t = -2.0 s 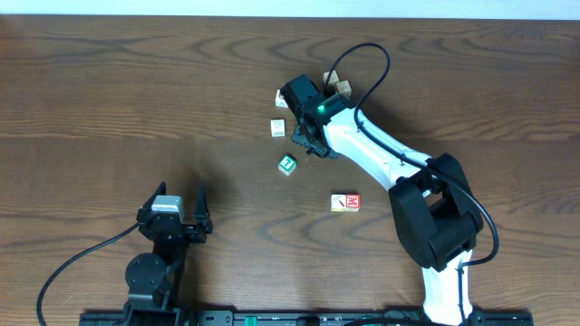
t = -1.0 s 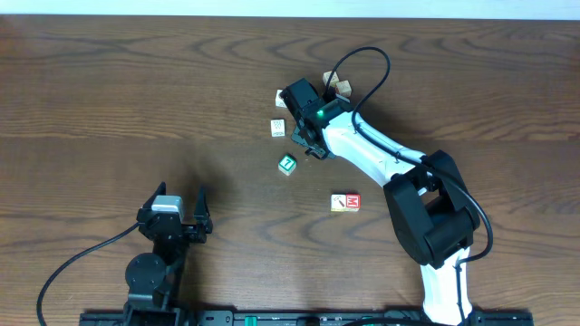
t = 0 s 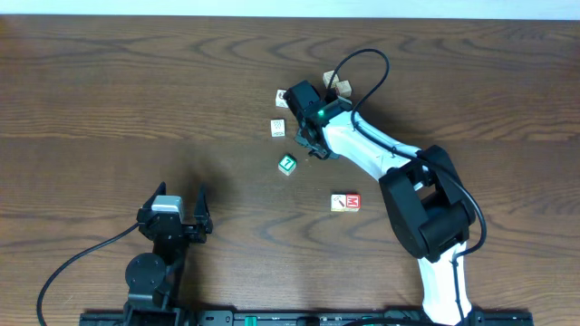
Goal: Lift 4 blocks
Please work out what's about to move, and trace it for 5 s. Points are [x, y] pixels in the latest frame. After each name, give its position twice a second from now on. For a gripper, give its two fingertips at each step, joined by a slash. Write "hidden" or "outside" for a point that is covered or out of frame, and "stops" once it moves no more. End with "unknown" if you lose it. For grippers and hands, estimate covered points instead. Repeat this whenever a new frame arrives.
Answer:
robot's right gripper: [315, 137]/[330, 144] [312, 136]/[326, 140] [307, 137]/[326, 137] [308, 141]/[325, 142] [305, 139]/[322, 134] [306, 136]/[329, 131] [309, 132]/[331, 132] [308, 130]/[331, 131] [308, 133]/[330, 133] [309, 134]/[330, 134] [307, 137]/[328, 137]

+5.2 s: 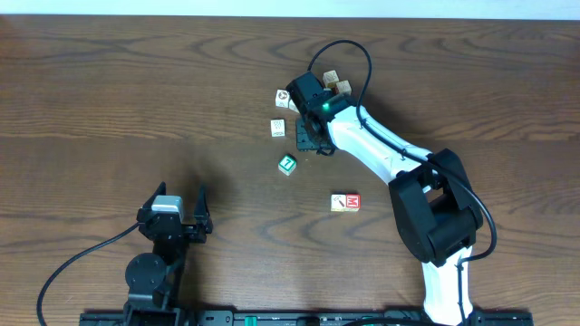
robot's right gripper: [307, 139]/[327, 139] [308, 140]/[324, 139] [310, 139]/[321, 139] [312, 141]/[322, 140] [320, 136]/[331, 135] [369, 123]/[383, 123] [383, 160]/[395, 160] [368, 200]/[378, 201] [363, 197]/[374, 198] stops

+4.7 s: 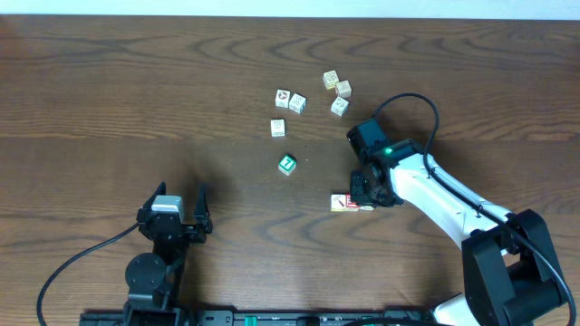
robot's right gripper: [362, 197]/[374, 198] [359, 192]/[373, 193] [344, 164]/[368, 163] [312, 149]/[341, 139] [287, 169]/[313, 152] [281, 168]/[304, 151] [277, 166]/[295, 152] [279, 169]/[294, 156] [280, 168]/[292, 158] [279, 164]/[291, 153] [281, 168]/[291, 159]

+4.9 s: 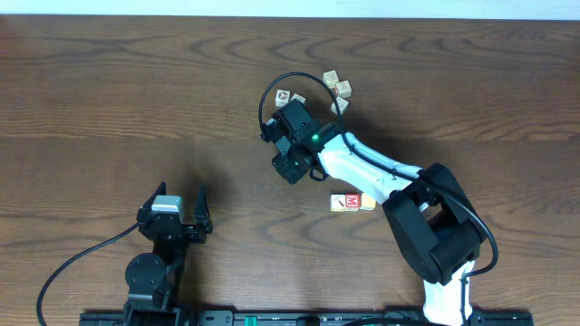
green 7 block: hidden hidden hidden hidden hidden hidden hidden hidden [381, 149] [383, 185] [386, 199]
robot's right gripper: [281, 168]/[291, 159] [284, 169]/[295, 159] [284, 165]/[294, 155] [286, 166]/[295, 157] [287, 166]/[294, 159] [286, 160]/[293, 154] [286, 139]/[293, 135] [354, 115]/[366, 112] [376, 147]/[386, 145] [379, 189]/[388, 188] [382, 196]/[391, 196]

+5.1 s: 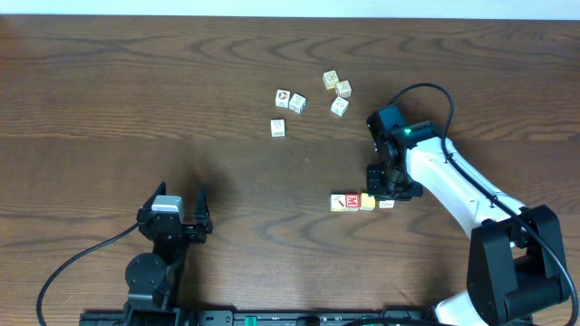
white picture block: [338, 203] [335, 203] [330, 204] [324, 205] stops
red M block: [353, 202] [349, 202] [343, 203] [338, 203] stops
yellow block: [368, 202] [363, 202] [357, 202] [352, 202] stops
green 7 block: [387, 200] [380, 200] [372, 200] [368, 199] [369, 199] [369, 201] stops
robot's right gripper: [382, 195]/[391, 196] [376, 195]/[386, 195] [369, 195]/[378, 195] [360, 195]/[370, 195] [364, 199]/[375, 198] [362, 199]/[374, 199] [361, 202]/[377, 202] stops

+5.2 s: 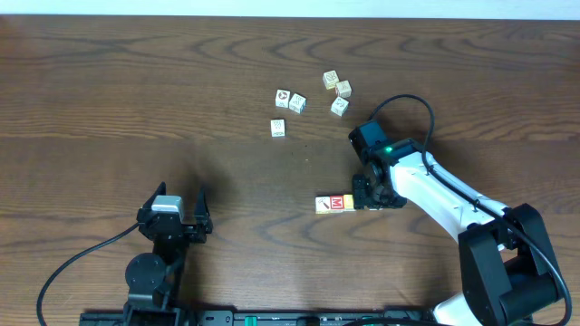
white picture block: [323, 206] [322, 206] [322, 206] [322, 206] [322, 206] [322, 206] [322, 206] [322, 206] [322, 206] [321, 206] [310, 206]
red M block: [337, 204] [336, 204] [336, 204] [336, 204] [336, 204] [336, 204] [336, 204] [336, 204] [336, 204] [335, 204] [324, 206]
yellow block: [351, 203] [350, 203] [350, 203] [350, 203] [350, 203] [350, 203] [350, 203] [350, 203] [350, 203] [349, 203] [338, 206]
green 7 block: [374, 202] hidden hidden [377, 202] [377, 202] [376, 202] [372, 203] [367, 203] [364, 203] [363, 203] [352, 206]
robot's right gripper: [360, 201]/[383, 201] [362, 212]/[385, 212] [363, 210]/[387, 209] [363, 195]/[388, 195] [385, 184]/[389, 185] [393, 198]/[393, 198] [384, 211]/[385, 211] [376, 207]/[378, 207] [372, 207]/[373, 207] [370, 208]/[371, 208] [360, 211]/[362, 211]

